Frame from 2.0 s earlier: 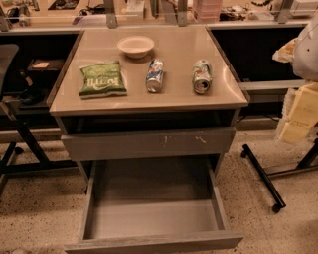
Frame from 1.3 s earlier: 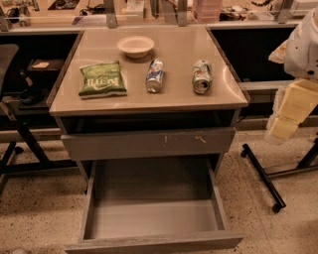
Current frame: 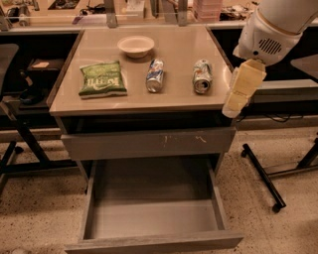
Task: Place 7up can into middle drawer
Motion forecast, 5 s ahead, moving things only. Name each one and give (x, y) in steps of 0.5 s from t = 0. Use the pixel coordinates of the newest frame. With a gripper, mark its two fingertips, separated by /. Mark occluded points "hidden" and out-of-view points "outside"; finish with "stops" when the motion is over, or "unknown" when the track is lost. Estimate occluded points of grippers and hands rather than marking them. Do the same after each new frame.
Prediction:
robot gripper with yellow fingers: (228, 115)/(234, 54) (207, 105)/(221, 51) (198, 98)/(216, 49) (194, 96)/(217, 50) (187, 83)/(217, 46) (186, 79)/(224, 50) (188, 81)/(230, 58) (185, 82)/(226, 61) (181, 85)/(221, 65) (177, 88)/(216, 70) (177, 90)/(212, 74)

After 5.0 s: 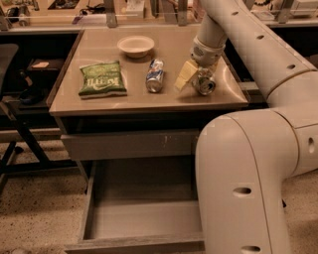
green and silver 7up can: (202, 78) (197, 80) (196, 79) (199, 79) (210, 84) (214, 97) (215, 102) (216, 119) (213, 148) (205, 166) (197, 184)
robot gripper with yellow fingers: (177, 90)/(212, 74) (185, 91)/(205, 78) (187, 89)/(201, 78) (190, 90)/(204, 78) (200, 94)/(215, 82) (203, 108)/(219, 95) (204, 113)/(221, 99) (204, 129)/(222, 116) (200, 158)/(220, 145) (192, 174)/(211, 163) (183, 191)/(203, 181)

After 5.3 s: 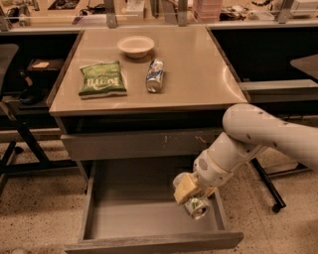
green and silver 7up can: (191, 196) (185, 201) (178, 206) (171, 207) (168, 209) (161, 210) (156, 208) (153, 206) stops
robot gripper with yellow fingers: (178, 201)/(198, 193) (172, 205)/(192, 199) (165, 209)/(186, 205) (159, 208)/(180, 209) (156, 210)/(177, 211) (150, 209)/(170, 212) (145, 206)/(164, 212) (142, 204)/(161, 210) stops

